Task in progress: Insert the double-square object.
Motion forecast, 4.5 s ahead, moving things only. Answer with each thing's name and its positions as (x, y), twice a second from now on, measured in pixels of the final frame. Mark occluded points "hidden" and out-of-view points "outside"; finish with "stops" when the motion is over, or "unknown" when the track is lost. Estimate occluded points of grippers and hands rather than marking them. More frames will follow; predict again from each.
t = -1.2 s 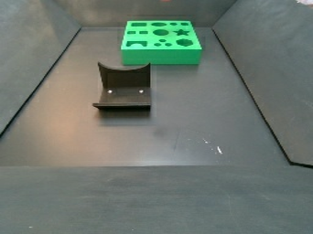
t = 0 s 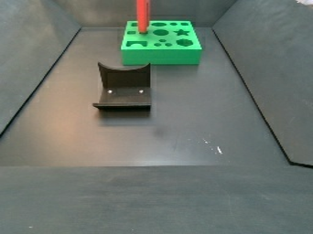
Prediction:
red double-square peg: (143, 15) (135, 15) (133, 15) (134, 15) (136, 14) (137, 15) (137, 15) stops

